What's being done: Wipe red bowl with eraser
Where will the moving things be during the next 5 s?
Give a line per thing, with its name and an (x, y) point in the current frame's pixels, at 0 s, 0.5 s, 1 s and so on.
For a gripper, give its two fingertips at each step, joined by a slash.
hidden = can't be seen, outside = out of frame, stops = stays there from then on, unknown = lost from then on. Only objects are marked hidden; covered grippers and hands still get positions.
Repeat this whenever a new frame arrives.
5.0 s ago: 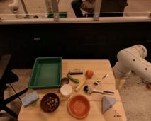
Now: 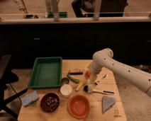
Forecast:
robot's right gripper: (90, 83)/(87, 69) (88, 83)/(85, 69) (87, 82)/(84, 69) (86, 82)/(83, 69) (85, 82)/(82, 69) (85, 82)/(81, 70) (85, 82)/(81, 70) (84, 80)/(81, 68) (83, 78)/(80, 67) (82, 77)/(79, 66) (81, 77)/(79, 66)

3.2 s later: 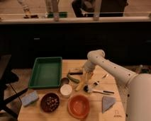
black and tan eraser: (76, 72) (76, 72) (76, 72) (76, 72) (76, 72) (77, 72) (77, 71) (77, 71) (78, 71) stops
robot's right gripper: (85, 82)/(81, 69) (84, 80)/(80, 68) (82, 78)/(80, 66) (81, 78)/(79, 66) (80, 77)/(78, 66) (79, 77)/(77, 66) (79, 78)/(77, 67) (79, 77)/(77, 69) (78, 74)/(78, 73) (79, 74)/(79, 73) (80, 73)/(80, 72)

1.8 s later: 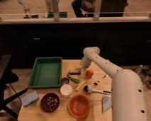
black and tan eraser: (76, 72) (76, 72) (77, 71) (77, 71) (78, 71) (78, 70) (79, 70) (79, 70) (79, 69) stops
robot's right gripper: (81, 77)/(79, 66) (79, 77)/(77, 66) (79, 77)/(77, 66) (79, 78)/(77, 68) (78, 76)/(78, 71) (78, 74)/(78, 73) (79, 73)/(79, 72) (80, 72)/(80, 71) (81, 71)/(81, 70) (82, 71)/(82, 70) (83, 70)/(83, 69)

